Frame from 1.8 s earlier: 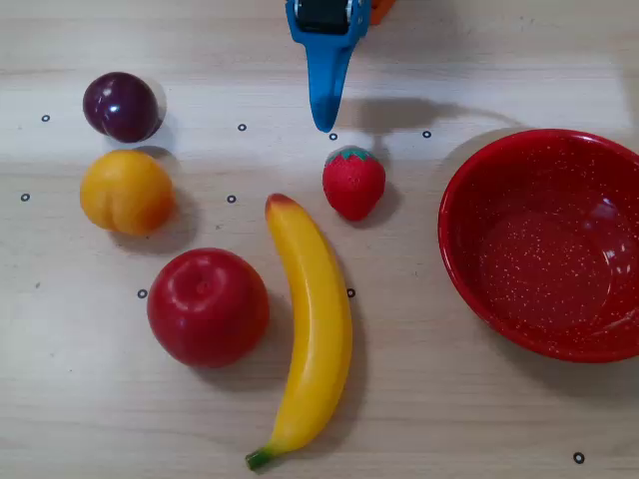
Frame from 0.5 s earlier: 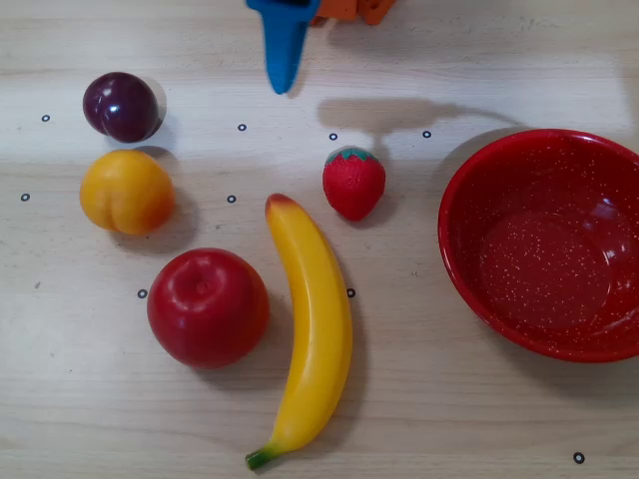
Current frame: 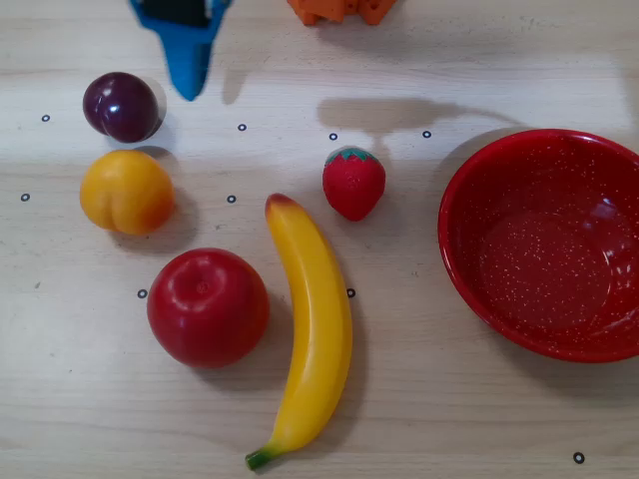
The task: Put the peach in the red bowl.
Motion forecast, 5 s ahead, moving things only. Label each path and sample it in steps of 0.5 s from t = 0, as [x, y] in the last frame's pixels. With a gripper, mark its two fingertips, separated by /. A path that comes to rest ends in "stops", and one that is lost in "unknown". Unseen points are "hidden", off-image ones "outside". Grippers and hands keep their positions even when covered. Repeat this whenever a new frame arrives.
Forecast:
blue gripper: [190, 99]/[195, 94] [115, 143]/[133, 97] [106, 188]/[127, 118] [115, 233]/[135, 144] [122, 271]/[133, 164] [125, 287]/[130, 171] [122, 287]/[131, 171] [117, 288]/[132, 170] [118, 288]/[131, 171] [126, 281]/[131, 171] [122, 271]/[127, 169]

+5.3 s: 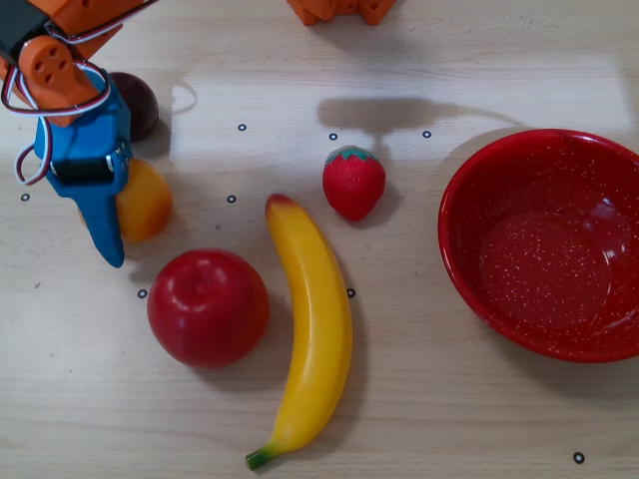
yellow-orange peach: [125, 200] [141, 185] [156, 171] [166, 163] [166, 163] [168, 163] [167, 164] [166, 163] [166, 163] [162, 160] [153, 103]
blue gripper: [118, 265]/[124, 168] [112, 263]/[124, 163] [107, 260]/[124, 159] [114, 250]/[133, 149] [140, 228]/[154, 131] [170, 233]/[167, 133] [180, 225]/[169, 133] [182, 222]/[169, 132] [183, 221]/[169, 132] [175, 218]/[165, 128] [169, 166]/[161, 78]

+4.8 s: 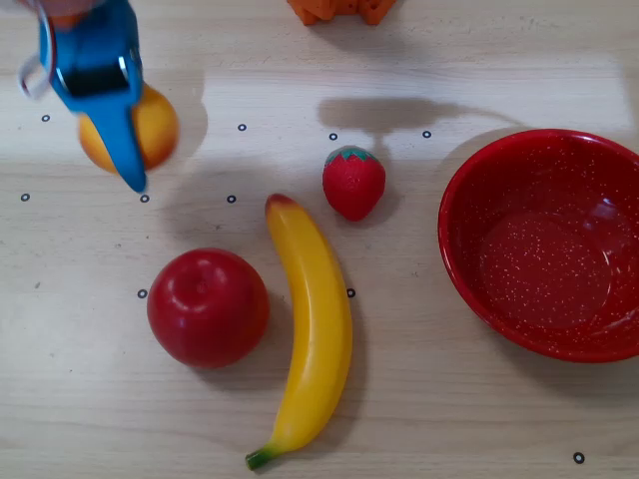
yellow-orange peach: [128, 129] [190, 64] [460, 21] [530, 119] [577, 204] [586, 296] [559, 299] stops
blue gripper: [140, 190]/[135, 98] [213, 130]/[201, 48] [534, 55]/[434, 0] [600, 155]/[485, 107] [637, 222]/[518, 179] [633, 224]/[520, 191] [589, 211]/[517, 180] [496, 184]/[452, 160] [404, 156]/[387, 140] [348, 136]/[347, 126] [346, 131]/[345, 122]

